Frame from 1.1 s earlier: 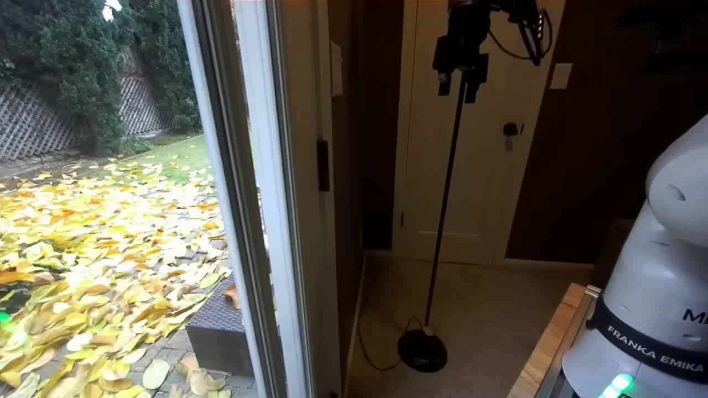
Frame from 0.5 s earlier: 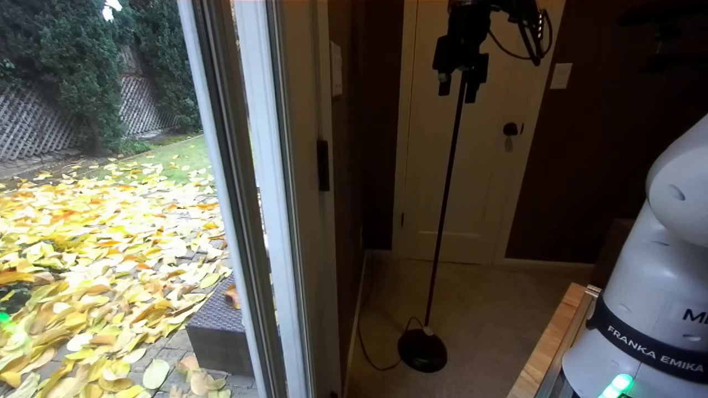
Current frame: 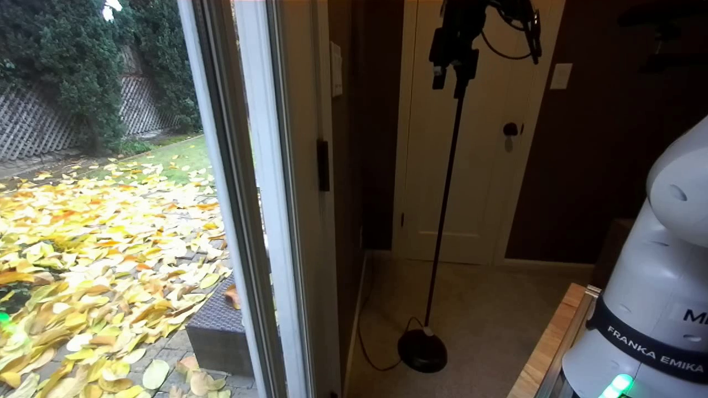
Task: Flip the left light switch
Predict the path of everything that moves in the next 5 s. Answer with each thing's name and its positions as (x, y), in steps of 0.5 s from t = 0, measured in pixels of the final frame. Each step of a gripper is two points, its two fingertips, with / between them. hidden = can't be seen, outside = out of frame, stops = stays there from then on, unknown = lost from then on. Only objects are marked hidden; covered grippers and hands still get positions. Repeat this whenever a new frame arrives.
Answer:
gripper: (459, 98)/(439, 90) (414, 72)/(402, 68) (383, 61)/(378, 60) (375, 71)/(373, 71) (349, 76)/(348, 76) (346, 70)/(346, 70) (347, 68)/(347, 68) (344, 69)/(344, 69) (342, 71)/(342, 71) (341, 70)/(341, 70) (348, 67)/(348, 68)

